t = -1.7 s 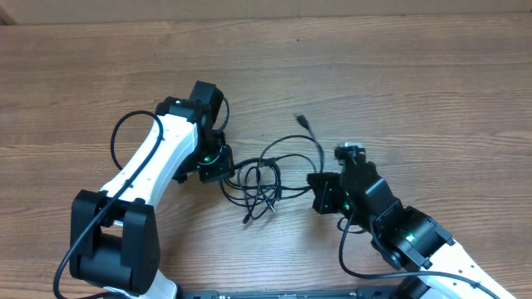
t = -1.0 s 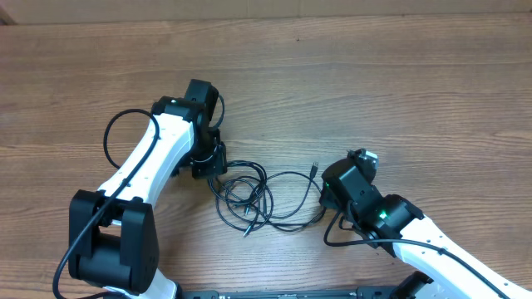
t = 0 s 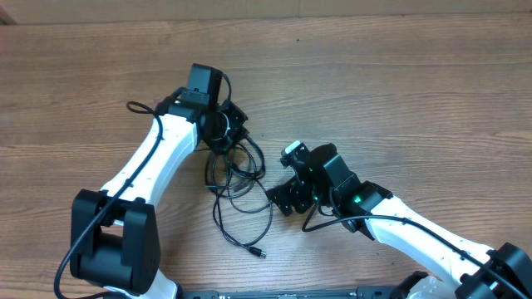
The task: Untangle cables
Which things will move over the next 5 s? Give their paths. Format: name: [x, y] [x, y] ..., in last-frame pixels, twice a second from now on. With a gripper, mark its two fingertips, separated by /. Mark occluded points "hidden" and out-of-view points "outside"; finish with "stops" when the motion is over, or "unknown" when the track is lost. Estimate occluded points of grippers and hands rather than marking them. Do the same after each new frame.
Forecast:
short thin black cable: [236, 176] [249, 177] [252, 176] [252, 175] [252, 175] [255, 173] [256, 172] [262, 173] stops
black USB cable: [237, 183] [248, 184] [251, 183] [250, 182] [250, 182] [250, 181] [252, 180] [257, 180] [259, 180] stops
black cable with white tag: [238, 198] [247, 198] [250, 195] [249, 194] [249, 193] [245, 192] [246, 191] [254, 187] [258, 185] [262, 183] [263, 186]
robot's left gripper: [247, 133]/[248, 133] [262, 138]/[262, 137] [259, 138]/[260, 134] [256, 144]/[258, 132] [249, 146]/[254, 130] [240, 150]/[246, 132] [224, 149]/[235, 129] [218, 154]/[239, 124] [217, 155]/[239, 124] [217, 155]/[239, 123] [218, 151]/[240, 119]
robot's right gripper: [272, 194]/[298, 173] [269, 191]/[294, 183] [271, 192]/[286, 191] [269, 185]/[289, 184] [267, 184]/[281, 186] [273, 191]/[273, 191] [279, 199]/[279, 199] [317, 184]/[317, 184] [321, 189]/[321, 189] [341, 183]/[350, 184] [324, 170]/[362, 177]

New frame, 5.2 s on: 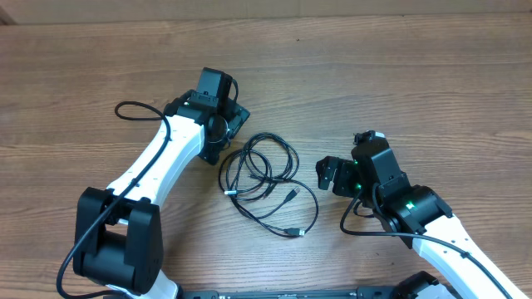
robot's left gripper: [217, 151]/[239, 119] [215, 151]/[238, 120] [213, 152]/[239, 123] [219, 140]/[252, 120] [247, 140]/[282, 128] [255, 161]/[275, 151] [250, 168]/[275, 154] [243, 172]/[271, 156] [252, 176]/[272, 162] [260, 172]/[275, 161] [263, 174]/[277, 166]

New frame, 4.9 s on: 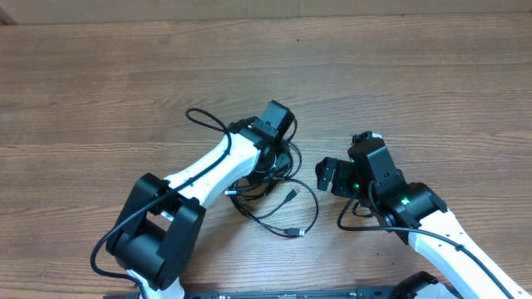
short thin black cable: [266, 172] [267, 172] [269, 170] [273, 158] [277, 147] [281, 136] [283, 131] [273, 117] [252, 99] [235, 85] [224, 81]
black USB cable: [262, 182] [263, 182] [264, 182] [266, 175] [268, 169] [270, 164] [266, 167] [263, 171] [260, 176] stops
black cable with white tag: [263, 188] [264, 188] [266, 188] [268, 185] [271, 182] [272, 180] [269, 183] [265, 187] [261, 192] stops
robot's left gripper: [266, 173]/[276, 167] [260, 171]/[272, 164] [263, 171]/[263, 171] [268, 136]/[268, 136] [269, 117]/[269, 117] [274, 119]/[274, 119] [276, 113]/[276, 113] [266, 83]/[266, 83] [214, 50]/[214, 50] [193, 27]/[193, 27] [174, 18]/[175, 18]
robot's right gripper: [323, 172]/[362, 178] [323, 172]/[362, 178] [323, 172]/[362, 178] [323, 172]/[362, 178] [301, 172]/[335, 176] [294, 150]/[326, 154] [286, 149]/[316, 153] [291, 151]/[323, 155] [302, 152]/[336, 158] [295, 178]/[329, 180] [287, 183]/[316, 161]

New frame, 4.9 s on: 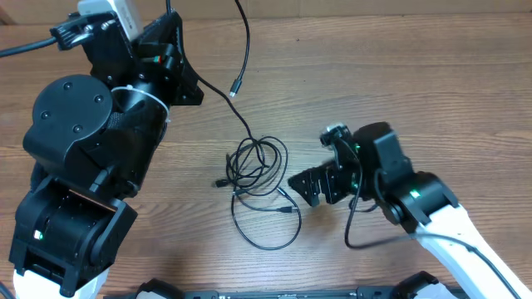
short thin black cable: [224, 81] [226, 81] [226, 70] [271, 85] [286, 96] [291, 106] [288, 116] [286, 126] [289, 128] [298, 122] [306, 115]
robot's left gripper: [175, 19]/[175, 19] [176, 20]/[177, 20] [157, 38]/[157, 38] [235, 63]/[236, 63] [289, 72]/[289, 72] [284, 77]/[284, 77] [284, 77]/[284, 77] [283, 79]/[283, 79] [285, 81]/[286, 80] [289, 82]/[289, 82] [291, 83]/[292, 82]
robot's right gripper: [293, 184]/[324, 167] [256, 177]/[276, 155] [273, 156]/[273, 156] [305, 105]/[305, 105] [303, 116]/[303, 116] [292, 111]/[292, 111] [288, 111]/[288, 111] [284, 106]/[288, 103] [281, 108]/[291, 101] [282, 104]/[291, 99] [291, 98]/[291, 98]

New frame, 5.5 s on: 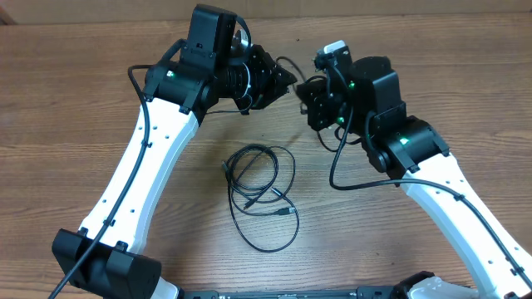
short thin black cable: [313, 101] [363, 83] [467, 70] hidden hidden hidden hidden hidden hidden hidden [509, 156]
robot's left gripper: [288, 88]/[295, 79] [267, 101]/[293, 69] [239, 110]/[269, 77] [233, 110]/[263, 76] [232, 110]/[263, 76] [232, 110]/[263, 76] [232, 110]/[263, 76] [232, 110]/[263, 76] [233, 109]/[263, 76] [221, 116]/[261, 98] [179, 132]/[227, 119]
robot's right gripper: [306, 91]/[306, 91] [370, 69]/[370, 69] [478, 50]/[478, 50] outside outside outside outside [499, 59]/outside [411, 76]/[439, 99] [394, 93]/[424, 114] [340, 128]/[372, 138]

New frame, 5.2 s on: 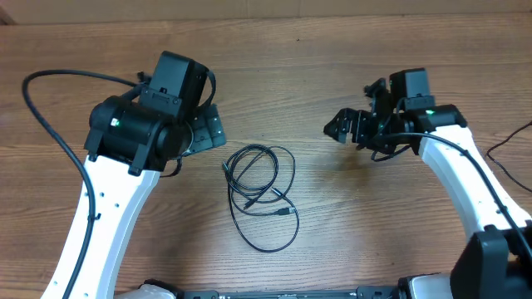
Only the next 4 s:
black USB cable: [261, 179] [260, 179] [259, 179] [271, 165] [287, 148] [294, 120] [296, 91] [314, 64] [366, 66]
black cable with white tag: [258, 197] [258, 197] [258, 197] [269, 192] [282, 185] [288, 180] [289, 177] [292, 173] [301, 165]
robot's left gripper: [160, 146]/[210, 131] [151, 147]/[201, 128] [151, 147]/[200, 129] [152, 148]/[201, 129] [198, 160]/[241, 147] [238, 174]/[271, 158] [257, 177]/[290, 165] [249, 176]/[283, 163] [247, 175]/[282, 163]
robot's right gripper: [330, 135]/[363, 142] [313, 163]/[326, 160] [282, 170]/[290, 169] [271, 169]/[271, 169] [283, 120]/[283, 120] [287, 91]/[287, 91] [289, 26]/[289, 26] outside outside

